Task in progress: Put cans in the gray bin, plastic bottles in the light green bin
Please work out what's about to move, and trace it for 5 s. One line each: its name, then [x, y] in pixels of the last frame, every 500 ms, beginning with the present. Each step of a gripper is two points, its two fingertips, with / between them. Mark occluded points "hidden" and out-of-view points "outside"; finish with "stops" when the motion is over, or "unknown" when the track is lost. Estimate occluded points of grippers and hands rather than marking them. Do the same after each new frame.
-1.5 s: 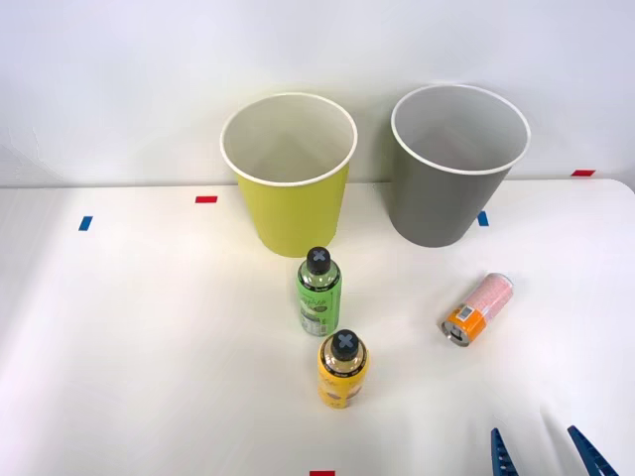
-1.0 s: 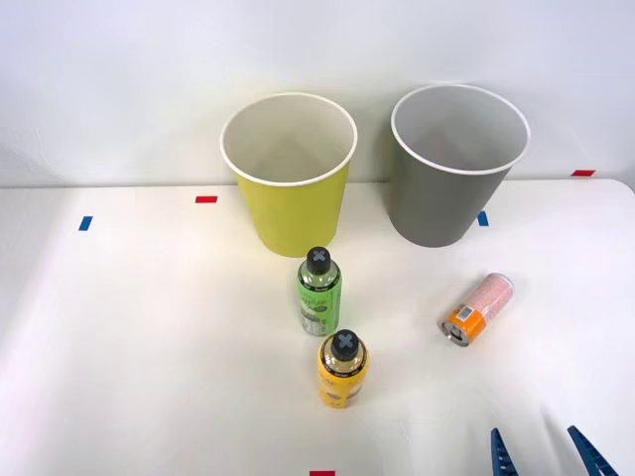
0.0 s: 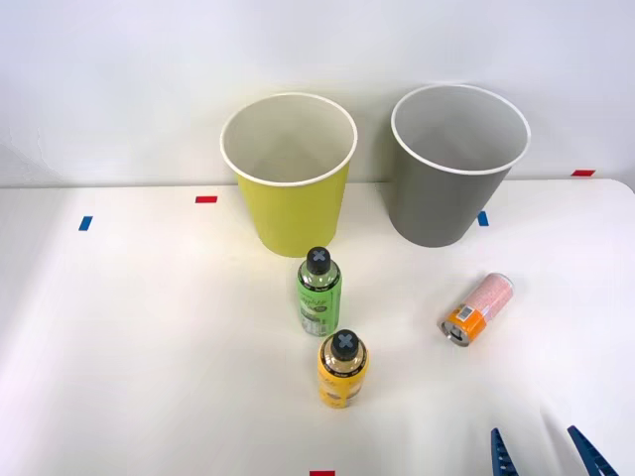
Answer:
robot's right gripper: [499, 434]/[570, 432] [499, 434]/[570, 432] [499, 434]/[570, 432] [499, 434]/[570, 432] [500, 434]/[569, 436] [517, 390]/[588, 399] [533, 362]/[605, 388] [512, 301]/[573, 343] [495, 275]/[549, 320] [481, 268]/[532, 311] [469, 263]/[518, 306]

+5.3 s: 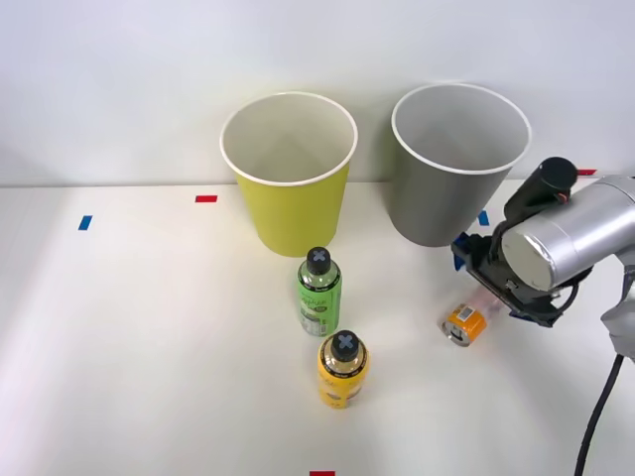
pink and orange can: [477, 309] [477, 309] [479, 310] [482, 311] [488, 309] [501, 299] [514, 288] [512, 258] [486, 184] [482, 99] [486, 54]
robot's right gripper: [463, 271]/[512, 313] [475, 281]/[526, 323] [471, 284]/[521, 324] [480, 293]/[508, 316] [498, 302]/[499, 302] [505, 280]/[506, 280] [523, 273]/[524, 273] [510, 235]/[512, 235] [487, 158]/[489, 158] [484, 62]/[486, 63] [496, 17]/[497, 17]

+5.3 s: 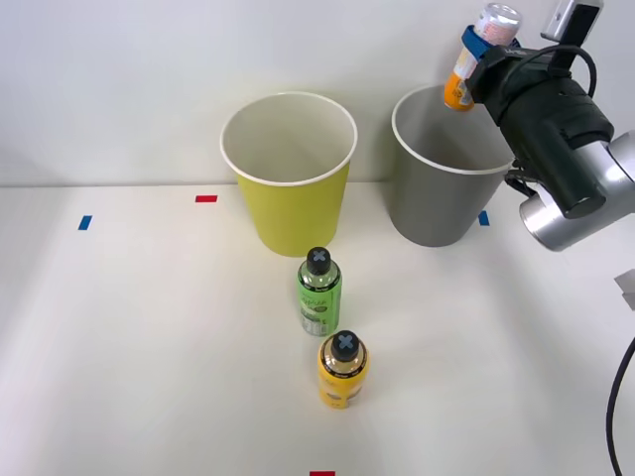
robot's right gripper: [484, 29]/[485, 29] [462, 28]/[494, 30] [435, 32]/[499, 30] [444, 48]/[509, 42] [494, 91]/[554, 91] [554, 183]/[593, 193] [566, 249]/[616, 261] [563, 303]/[627, 316] [544, 323]/[618, 331] [519, 347]/[595, 349] [472, 376]/[543, 362]

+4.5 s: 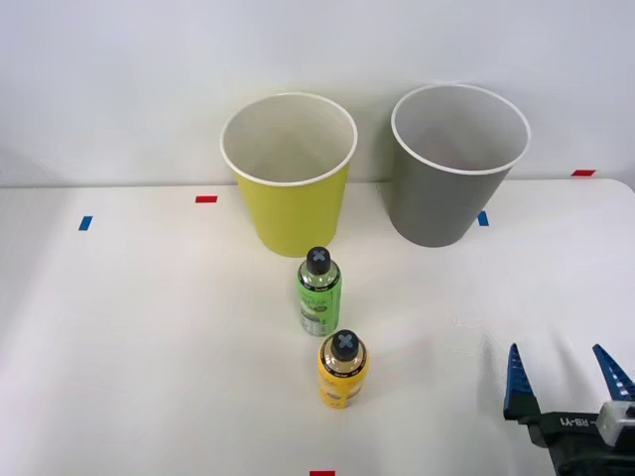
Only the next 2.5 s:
robot's right gripper: [518, 349]/[594, 350] [471, 377]/[541, 362] [460, 393]/[529, 373] [462, 404]/[532, 386] stops

